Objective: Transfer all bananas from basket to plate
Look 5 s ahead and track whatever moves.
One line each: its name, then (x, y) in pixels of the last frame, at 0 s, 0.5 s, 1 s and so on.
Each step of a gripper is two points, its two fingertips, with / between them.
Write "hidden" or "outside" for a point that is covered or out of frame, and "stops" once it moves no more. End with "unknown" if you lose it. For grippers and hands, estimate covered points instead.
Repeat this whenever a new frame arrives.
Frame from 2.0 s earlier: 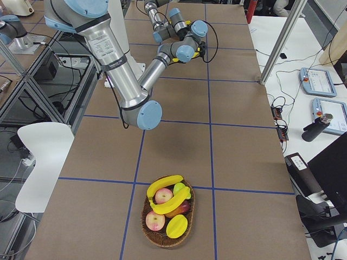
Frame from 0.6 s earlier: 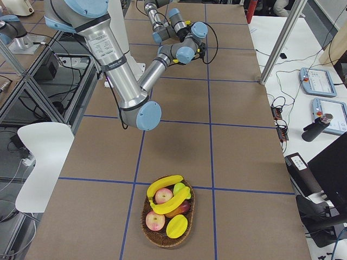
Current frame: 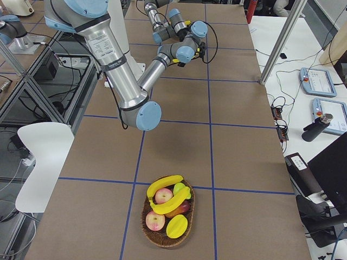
yellow banana: (187, 57) (189, 56) (192, 51) (192, 36) (190, 26) (185, 19) (183, 19) (182, 20) (181, 22) stops
robot's left gripper: (193, 59)/(194, 56) (196, 61)/(197, 59) (200, 60)/(202, 58) (202, 39)/(203, 40) (193, 24)/(194, 27) (188, 19)/(189, 22) (186, 21)/(187, 24) (186, 22)/(186, 25) (186, 20)/(187, 27) (189, 21)/(189, 27) (194, 19)/(194, 26)
robot's right gripper: (179, 52)/(179, 65) (182, 49)/(181, 63) (193, 53)/(191, 68) (203, 81)/(202, 95) (203, 96)/(203, 110) (202, 98)/(202, 112) (202, 99)/(202, 113) (202, 100)/(202, 114) (203, 99)/(202, 114) (204, 106)/(205, 120) (210, 131)/(214, 146)

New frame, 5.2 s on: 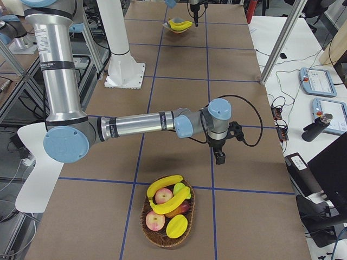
yellow banana: (171, 202) (171, 202) (171, 202) (171, 202) (171, 202) (171, 203) (172, 203) (172, 204) (187, 195) (204, 185) (220, 155)
robot's right gripper: (211, 147)/(218, 162) (197, 178)/(208, 194) (181, 191)/(193, 207) (167, 195)/(178, 211) (157, 201)/(168, 218) (156, 201)/(167, 218) (156, 202)/(166, 218) (158, 207)/(162, 215) (161, 206)/(166, 213) (181, 199)/(186, 206) (215, 164)/(220, 171)

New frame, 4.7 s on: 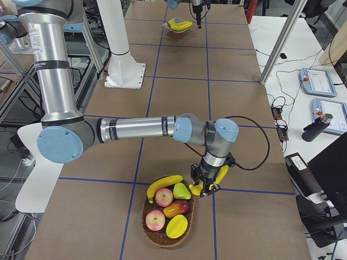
yellow banana: (210, 182) (225, 140) (230, 102) (212, 73) (203, 61) (196, 52) stops
robot's left gripper: (199, 22)/(199, 28) (199, 23)/(199, 29) (201, 24)/(201, 30) (206, 30)/(206, 35) (206, 42)/(207, 43) (203, 47)/(204, 44) (201, 47)/(203, 42) (199, 50)/(200, 46) (193, 55)/(195, 50) (192, 57)/(193, 54) (192, 57)/(193, 55)
robot's right gripper: (194, 189)/(200, 196) (220, 148)/(225, 154) (216, 100)/(218, 106) (201, 72)/(201, 77) (189, 56)/(189, 62) (183, 51)/(183, 56) (182, 50)/(182, 55) (181, 49)/(182, 54) (181, 49)/(182, 54) (181, 50)/(181, 55) (181, 51)/(181, 57)

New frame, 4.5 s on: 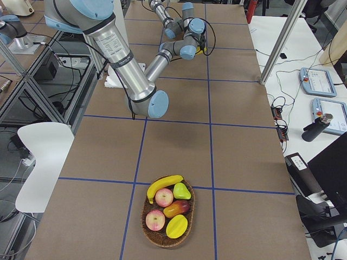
yellow banana: (196, 53) (196, 53) (197, 53) (198, 52) (198, 49) (199, 45) (196, 35) (192, 26) (187, 25) (181, 23) (181, 24)
robot's left gripper: (192, 57)/(193, 54) (192, 57)/(193, 55) (192, 57)/(193, 56) (193, 58)/(194, 56) (193, 58)/(194, 57) (197, 52)/(199, 51) (199, 36)/(201, 35) (189, 29)/(191, 28) (183, 24)/(184, 24) (181, 24)/(182, 24) (180, 24)/(181, 25)
robot's right gripper: (181, 50)/(181, 55) (181, 51)/(181, 57) (182, 44)/(181, 57) (182, 41)/(181, 54) (186, 43)/(185, 56) (197, 49)/(194, 63) (203, 66)/(201, 81) (204, 87)/(204, 101) (202, 99)/(203, 113) (202, 102)/(203, 115) (202, 103)/(203, 117)

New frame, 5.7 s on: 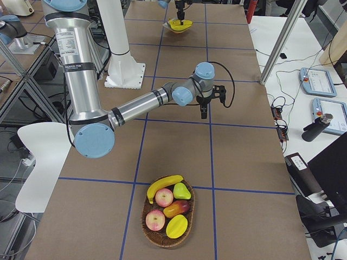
robot's left gripper: (180, 25)/(181, 25) (180, 25)/(182, 26) (180, 24)/(182, 25) (181, 21)/(183, 22) (187, 15)/(188, 18) (193, 9)/(194, 13) (195, 9)/(196, 13) (196, 9)/(197, 13) stops
robot's right gripper: (203, 104)/(203, 118) (203, 105)/(203, 119) (203, 105)/(203, 119) (201, 114)/(203, 128) (203, 138)/(207, 153) (196, 158)/(201, 175) (180, 162)/(185, 179) (172, 166)/(178, 183) (166, 167)/(172, 184) (164, 169)/(169, 185) (162, 173)/(166, 189)

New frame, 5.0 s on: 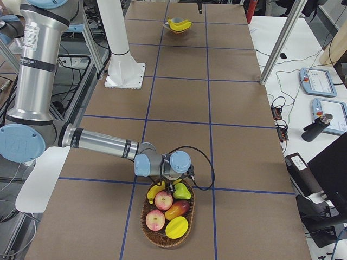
yellow banana: (162, 186) (161, 187) (160, 187) (159, 187) (162, 183) (167, 176) (172, 169) (189, 148) (198, 107) (198, 80) (189, 67)
robot's left gripper: (198, 10)/(199, 14) (198, 10)/(199, 14) (198, 10)/(199, 14) (198, 10)/(199, 14) (199, 10)/(199, 14) (199, 10)/(200, 14) (199, 11)/(200, 14) (199, 11)/(200, 14) (202, 12)/(203, 15) (207, 14)/(207, 17) (208, 19)/(208, 20)
robot's right gripper: (162, 173)/(166, 188) (160, 175)/(164, 190) (158, 177)/(161, 190) (157, 180)/(160, 189) (159, 178)/(161, 187) (161, 175)/(164, 184) (165, 170)/(168, 179) (188, 141)/(190, 149) (202, 98)/(205, 106) (195, 70)/(196, 77) (186, 61)/(187, 68)

